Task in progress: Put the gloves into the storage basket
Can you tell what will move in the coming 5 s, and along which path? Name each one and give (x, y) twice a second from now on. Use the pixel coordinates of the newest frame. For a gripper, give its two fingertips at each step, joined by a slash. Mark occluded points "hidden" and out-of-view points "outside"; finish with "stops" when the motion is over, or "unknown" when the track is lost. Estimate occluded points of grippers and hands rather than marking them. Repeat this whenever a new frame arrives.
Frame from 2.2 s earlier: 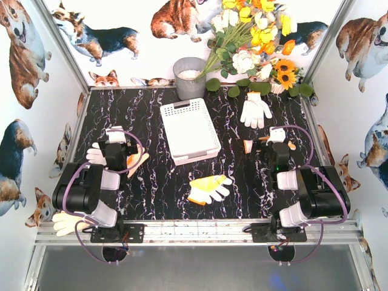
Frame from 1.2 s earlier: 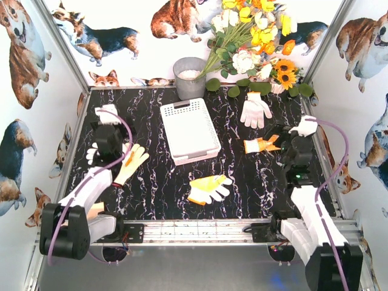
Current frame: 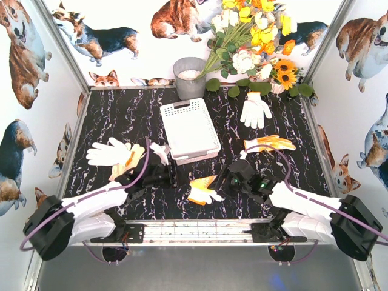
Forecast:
yellow-dotted white work glove: (209, 189) (209, 189) (209, 189) (208, 188) (205, 185) (203, 177) (205, 172) (205, 170) (205, 168) (206, 169) (208, 174)
left gripper: (183, 169)/(186, 184) (190, 178)/(194, 192) (193, 186)/(196, 195) (193, 185)/(195, 194) (192, 176)/(191, 193) (194, 172)/(193, 198) (196, 166)/(199, 195) (200, 162)/(201, 187) (203, 158)/(204, 180) (205, 164)/(204, 175) (204, 175)/(204, 178)
right gripper: (208, 187)/(223, 193) (207, 188)/(222, 198) (206, 188)/(220, 198) (203, 187)/(213, 193) (201, 182)/(205, 184) (204, 169)/(206, 172) (207, 162)/(210, 164) (207, 158)/(210, 161) (207, 156)/(210, 159) (204, 159)/(207, 162) (207, 165)/(211, 170)

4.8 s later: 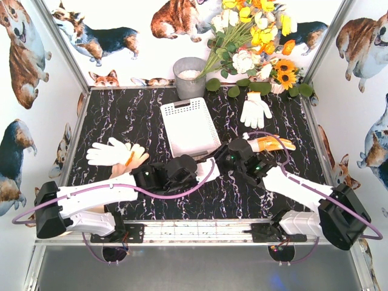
yellow-dotted white work glove: (206, 171) (210, 178) (214, 194) (216, 199) (215, 198) (208, 192) (206, 189) stops
left gripper: (204, 169)/(204, 173) (203, 181)/(203, 184) (203, 203)/(201, 208) (207, 188)/(206, 205) (208, 181)/(206, 200) (203, 174)/(200, 193) (203, 173)/(201, 191) (205, 167)/(206, 185) (174, 137)/(176, 158) (153, 128)/(154, 150) (151, 130)/(151, 152)
right gripper: (201, 160)/(206, 164) (215, 172)/(218, 176) (221, 182)/(224, 186) (220, 185)/(226, 190) (223, 185)/(229, 191) (216, 180)/(223, 186) (212, 177)/(221, 184) (222, 171)/(232, 179) (241, 159)/(252, 168) (254, 146)/(265, 158) (258, 141)/(264, 148)

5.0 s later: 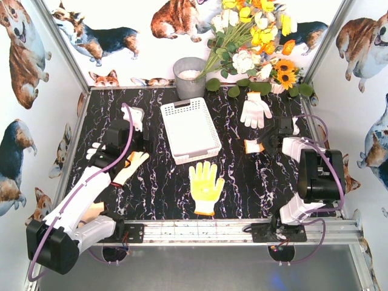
orange-coated white work glove: (267, 144) (256, 136) (234, 137) (230, 139) (206, 157) (204, 182) (203, 185) (203, 188) (202, 191) (203, 190) (204, 182)
left gripper: (151, 130)/(151, 152) (173, 125)/(182, 144) (211, 134)/(227, 156) (225, 141)/(226, 143) (210, 150)/(209, 153) (203, 173)/(202, 175) (203, 176)/(201, 178) (203, 178)/(201, 181) (201, 176)/(199, 179) (200, 175)/(198, 177) (199, 170)/(200, 176)
right gripper: (258, 141)/(264, 149) (252, 135)/(258, 140) (233, 138)/(236, 141) (229, 139)/(232, 142) (234, 145)/(239, 150) (223, 154)/(227, 157) (214, 161)/(216, 166) (204, 168)/(205, 175) (204, 173)/(203, 182) (201, 179)/(203, 181) (203, 173)/(205, 175)

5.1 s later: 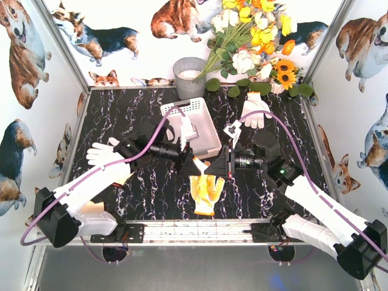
orange-coated white work glove: (204, 181) (206, 172) (204, 163) (204, 160) (206, 158) (206, 161) (205, 162) (204, 165) (202, 170) stops
left gripper: (198, 169)/(201, 175) (200, 158)/(201, 161) (199, 150)/(199, 153) (199, 147)/(199, 150) (201, 146)/(201, 149) (202, 151)/(201, 155) (201, 156)/(200, 159) (200, 158)/(199, 161) (199, 160)/(198, 162) (199, 163)/(198, 166) (199, 165)/(197, 167)
right gripper: (204, 172)/(205, 174) (209, 164)/(210, 167) (211, 159)/(213, 162) (210, 165)/(218, 170) (204, 170)/(212, 174) (200, 168)/(207, 172) (200, 165)/(207, 170) (201, 165)/(207, 169) (202, 165)/(205, 168) (201, 164)/(203, 166) (200, 162)/(202, 164)

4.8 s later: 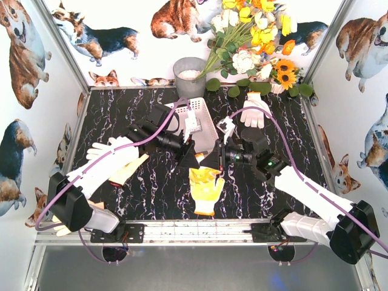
orange-coated white work glove: (203, 170) (202, 169) (201, 169) (201, 169) (202, 168) (202, 167) (204, 157) (205, 157) (204, 168) (202, 184) (202, 182)
left gripper: (200, 166)/(199, 169) (196, 162)/(195, 165) (196, 161)/(195, 164) (195, 163)/(194, 165) (195, 162)/(194, 164) (194, 158)/(193, 161) (196, 147)/(196, 150) (199, 144)/(198, 147) (199, 156)/(198, 158) (197, 176)/(196, 178) (196, 171)/(195, 174)
right gripper: (199, 162)/(201, 165) (202, 161)/(203, 164) (202, 164)/(204, 166) (200, 161)/(201, 164) (200, 159)/(202, 162) (200, 158)/(202, 161) (204, 149)/(206, 152) (207, 149)/(208, 151) (206, 160)/(208, 163) (203, 178)/(205, 181) (205, 180)/(208, 182)

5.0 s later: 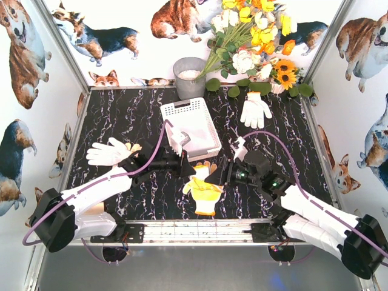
orange-coated white work glove: (202, 182) (201, 175) (201, 173) (201, 174) (201, 176) (202, 175) (207, 162) (214, 153) (230, 149) (232, 154) (225, 158)
left gripper: (196, 172)/(195, 174) (196, 166)/(196, 168) (195, 165)/(194, 168) (197, 167)/(196, 169) (200, 169)/(199, 172) (203, 169)/(202, 172) (195, 162)/(199, 167) (192, 166)/(198, 173) (190, 164)/(196, 173) (187, 161)/(192, 172) (184, 158)/(189, 170)
right gripper: (204, 179)/(207, 182) (212, 180)/(219, 185) (209, 184)/(218, 188) (206, 181)/(217, 189) (204, 178)/(216, 188) (202, 177)/(211, 182) (204, 161)/(207, 163) (213, 151)/(215, 154) (227, 147)/(230, 150) (228, 151)/(231, 154) (222, 154)/(225, 157)

